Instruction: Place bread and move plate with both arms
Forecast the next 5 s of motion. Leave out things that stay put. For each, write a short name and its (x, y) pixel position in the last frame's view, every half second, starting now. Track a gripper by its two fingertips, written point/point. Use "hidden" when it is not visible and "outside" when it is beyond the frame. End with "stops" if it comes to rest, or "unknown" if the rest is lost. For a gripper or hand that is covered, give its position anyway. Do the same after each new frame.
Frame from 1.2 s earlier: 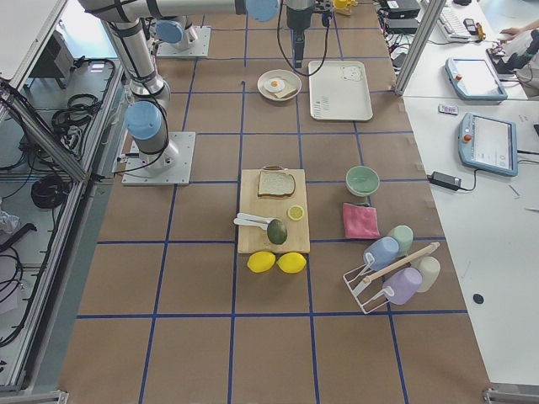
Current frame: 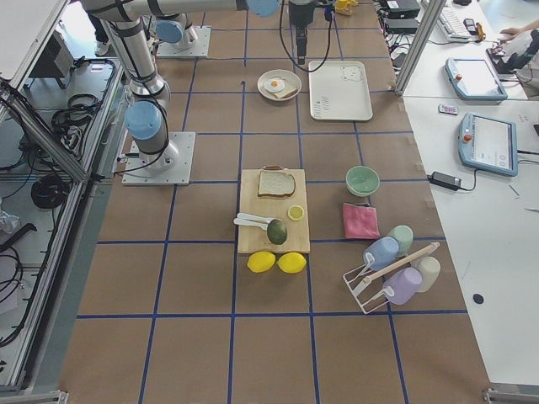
robot's right gripper: (301, 48)/(301, 64) (302, 43)/(302, 59) (299, 45)/(299, 61) (297, 48)/(296, 64) (295, 80)/(293, 96) (287, 136)/(284, 153) (278, 152)/(276, 169) (277, 161)/(276, 176) (278, 167)/(277, 179) (278, 170)/(277, 180) (277, 175)/(277, 179)

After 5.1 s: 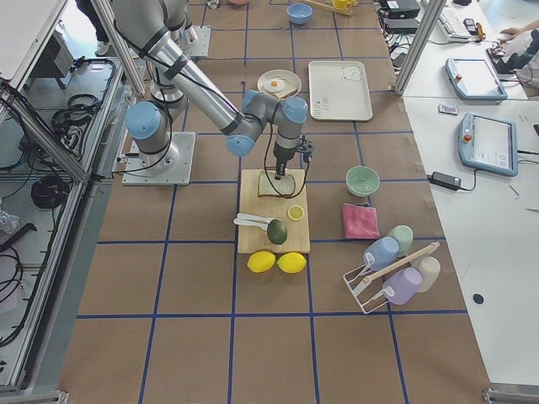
plain bread slice: (276, 183) (280, 177) (283, 170) (286, 158) (286, 127) (286, 96) (286, 70) (283, 72) (281, 76) (279, 79) (279, 81)
robot's right gripper: (277, 176)/(277, 178) (281, 175)/(281, 176) (283, 171)/(283, 171) (286, 144)/(286, 144) (293, 103)/(293, 103) (288, 67)/(288, 67) (284, 57)/(284, 57) (282, 58)/(282, 58) (280, 62)/(280, 62) (280, 65)/(280, 65) (278, 69)/(278, 69)

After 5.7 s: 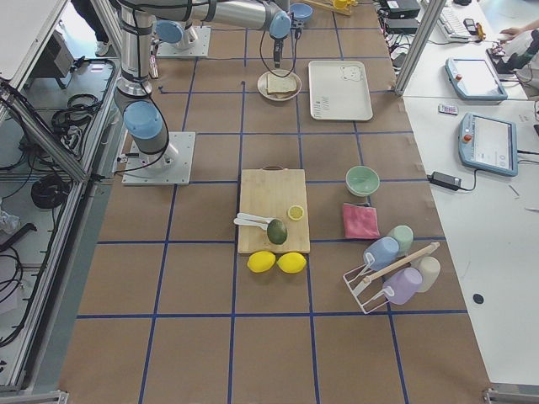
plain bread slice: (281, 83) (281, 83) (281, 83) (281, 83) (281, 83) (281, 83) (297, 77) (312, 70) (328, 63) (335, 73) (341, 82)
round cream plate: (280, 85) (280, 85) (280, 85) (280, 85) (280, 85) (280, 85) (295, 78) (310, 71) (326, 64) (332, 73) (339, 82)
bread slice with fried egg: (280, 87) (280, 87) (280, 87) (280, 87) (280, 87) (280, 87) (295, 80) (311, 73) (327, 66) (333, 75) (339, 85)
robot's left gripper: outside outside/(290, 4) (281, 20)/(282, 31) (274, 48)/(277, 58) (274, 62)/(277, 72) (274, 70)/(275, 72) (276, 69)/(276, 69) (287, 59)/(287, 60) (315, 50)/(315, 50) (331, 59)/(331, 59) (329, 68)/(329, 68)
robot's right gripper: (279, 60)/(277, 67) (290, 54)/(290, 64) (293, 53)/(297, 68) (292, 52)/(297, 68) (288, 52)/(294, 69) stops

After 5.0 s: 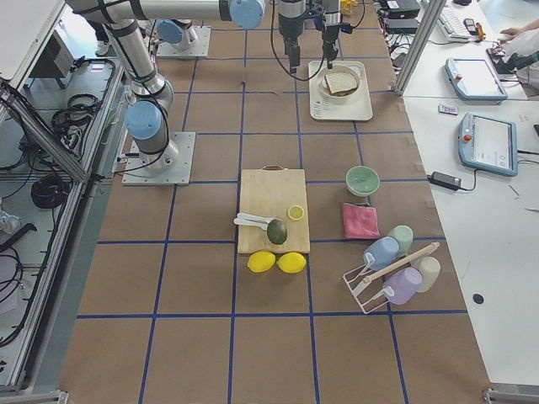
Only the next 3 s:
robot's left gripper: (329, 68)/(329, 68) (330, 60)/(333, 62) (320, 34)/(325, 37) (291, 10)/(296, 17) outside/(282, 8) outside/(285, 1) outside

